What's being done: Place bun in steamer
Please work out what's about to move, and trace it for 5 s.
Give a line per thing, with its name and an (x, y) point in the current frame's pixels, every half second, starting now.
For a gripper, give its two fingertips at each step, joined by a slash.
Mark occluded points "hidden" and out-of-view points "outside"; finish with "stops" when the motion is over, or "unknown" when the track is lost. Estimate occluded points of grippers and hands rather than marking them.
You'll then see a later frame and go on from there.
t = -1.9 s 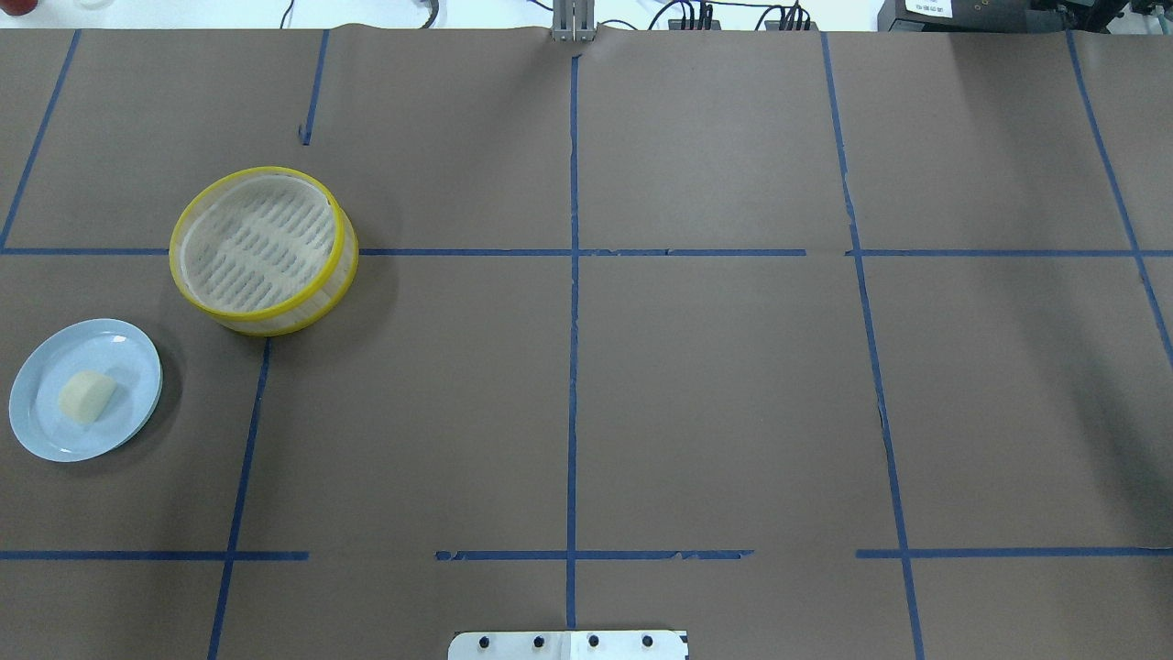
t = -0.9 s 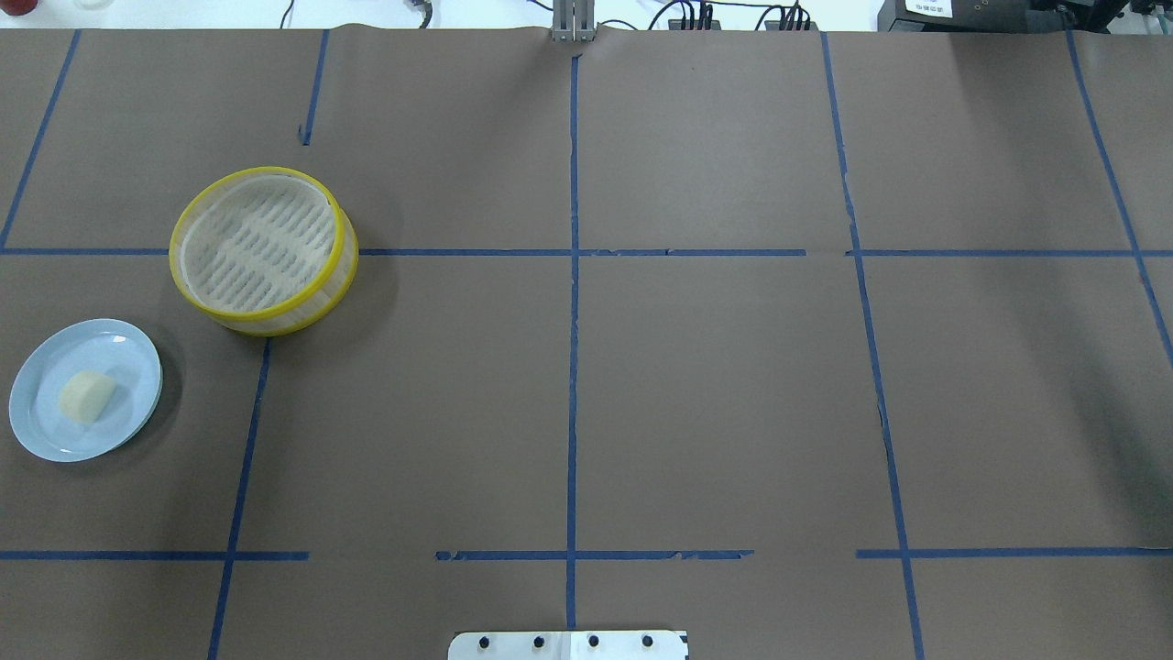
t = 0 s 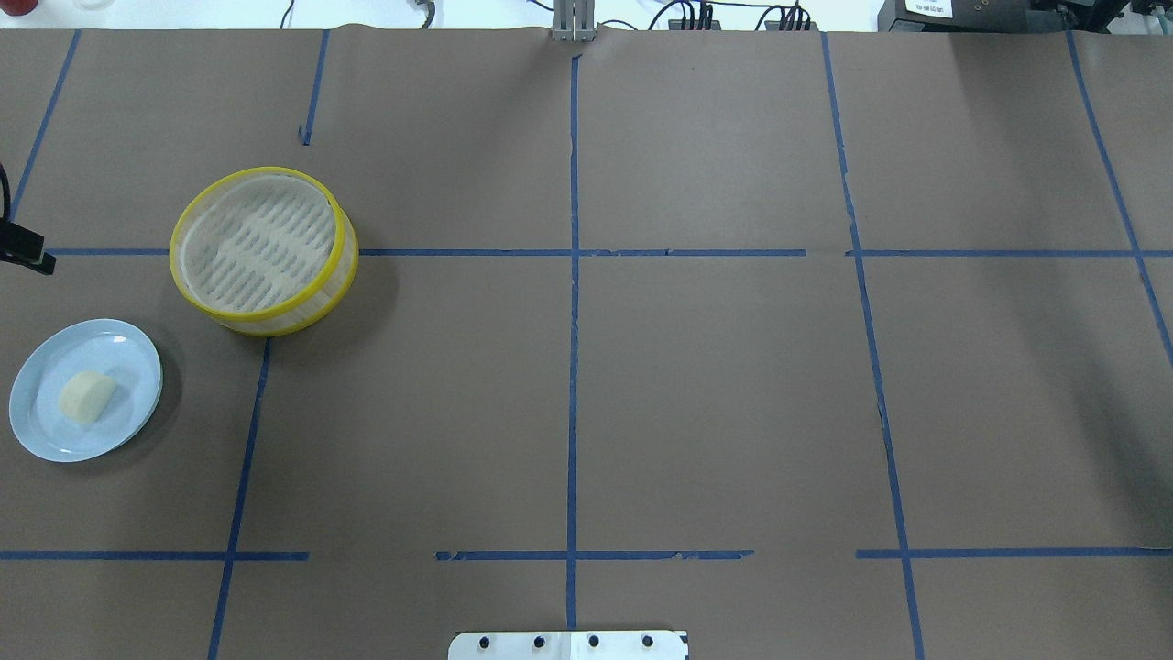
white bun: (86, 396) (86, 396) (86, 396) (86, 396) (86, 396) (86, 396) (85, 395) (81, 393) (75, 369) (103, 297) (180, 234)
robot's left gripper: outside/(46, 267) (10, 338)/(82, 339) (35, 373)/(105, 374) (37, 381)/(105, 382) (46, 387)/(112, 390) (53, 395)/(112, 398) (70, 404)/(94, 406) (80, 401)/(85, 401) (63, 384)/(69, 384) (114, 273)/(120, 273) (195, 209)/(211, 210)

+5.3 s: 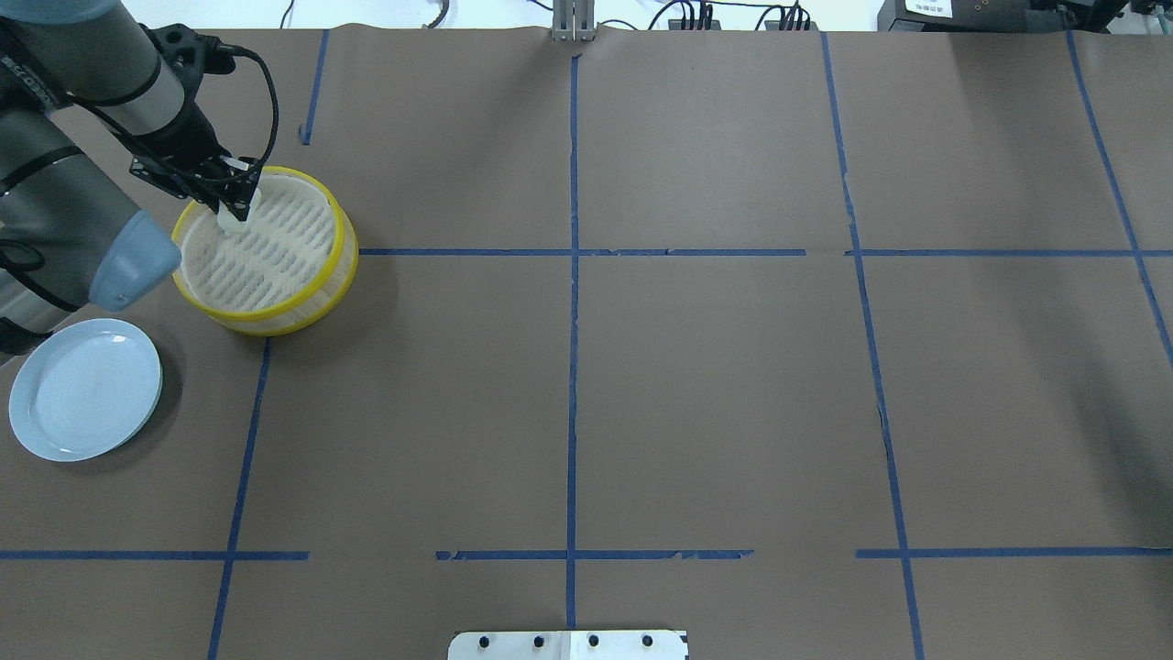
white bun: (236, 207) (250, 234) (258, 252) stops
robot's left gripper: (226, 213)/(243, 215) (251, 246)/(266, 248) (246, 255)/(269, 258) (225, 246)/(284, 256) (188, 199)/(258, 211) (1, 111)/(83, 126) outside outside outside outside outside

